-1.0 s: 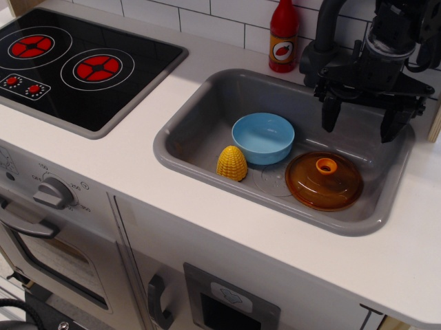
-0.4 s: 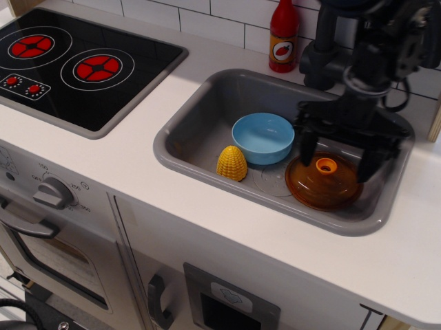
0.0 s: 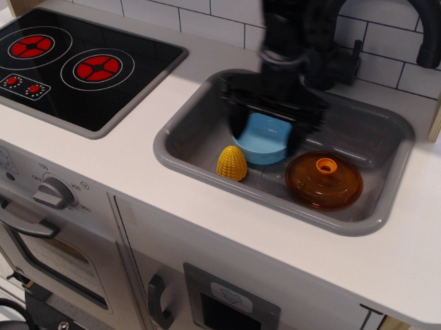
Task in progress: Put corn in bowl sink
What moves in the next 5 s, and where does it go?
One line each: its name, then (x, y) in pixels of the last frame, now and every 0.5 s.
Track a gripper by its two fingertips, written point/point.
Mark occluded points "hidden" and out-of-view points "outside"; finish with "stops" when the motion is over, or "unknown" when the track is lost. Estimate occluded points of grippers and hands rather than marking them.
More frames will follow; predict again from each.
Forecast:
yellow toy corn: (232, 164) (232, 164) (232, 164) (230, 164) (226, 163) (226, 160) (242, 141) (257, 121) (272, 119) (267, 127) (264, 135)
black robot gripper: (236, 137)/(290, 155) (213, 139)/(261, 159) (196, 148)/(240, 168) (197, 160)/(238, 179) (204, 168)/(237, 182) (208, 166)/(238, 179) (223, 149)/(255, 158) (238, 132)/(273, 138) (252, 129)/(289, 135) (246, 134)/(284, 141) (240, 130)/(285, 138)

